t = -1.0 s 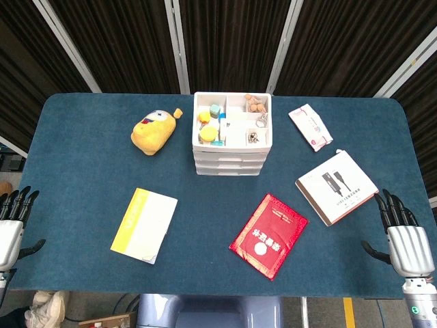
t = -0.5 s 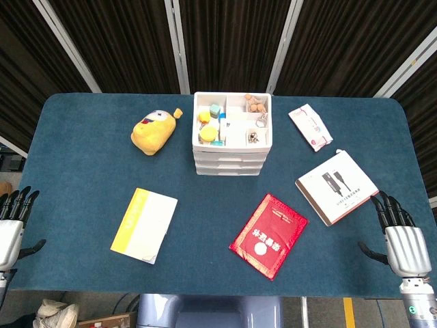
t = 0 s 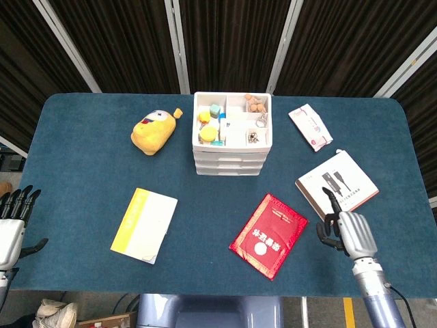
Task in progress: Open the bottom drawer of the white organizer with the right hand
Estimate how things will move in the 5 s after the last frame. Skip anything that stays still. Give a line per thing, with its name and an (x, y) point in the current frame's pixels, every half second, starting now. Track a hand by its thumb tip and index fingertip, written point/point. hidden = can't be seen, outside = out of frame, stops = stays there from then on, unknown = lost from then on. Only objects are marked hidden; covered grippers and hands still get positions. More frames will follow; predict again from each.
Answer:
white drawer organizer: (231, 133) (231, 133) (231, 133) (231, 133) (231, 133) (231, 133) (229, 136) (224, 146) stops
clear plastic bottom drawer: (228, 171) (228, 171) (228, 171) (228, 171) (228, 171) (228, 171) (225, 175) (222, 184) stops
left robot hand: (47, 239)/(40, 191) (45, 237)/(34, 188) (44, 235)/(31, 186) (45, 235)/(32, 186) (45, 236)/(33, 186) (46, 236)/(33, 186) (45, 236)/(32, 186) (46, 237)/(33, 187) stops
right robot hand: (318, 223)/(324, 188) (268, 213)/(271, 185) (234, 202)/(238, 181) (226, 194)/(230, 176) (223, 189)/(226, 174) (222, 184)/(221, 173) (221, 186)/(216, 177) (218, 199)/(215, 187) (216, 206)/(219, 187) (219, 209)/(223, 182) (235, 206)/(233, 182)

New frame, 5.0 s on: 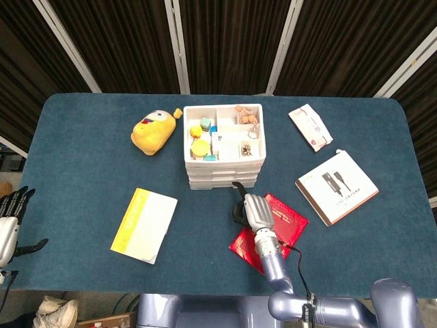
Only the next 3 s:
clear plastic bottom drawer: (222, 184) (222, 184) (221, 185) (220, 191) (220, 197) (219, 204) (218, 206)
white marker with blue cap: hidden hidden hidden hidden (215, 191) (214, 208) (213, 216)
right robot hand: (235, 206)/(233, 182) (236, 204)/(233, 181) (234, 203)/(230, 183) (231, 206)/(226, 192) (235, 218)/(228, 205) (234, 228)/(227, 214) (237, 234)/(235, 205)

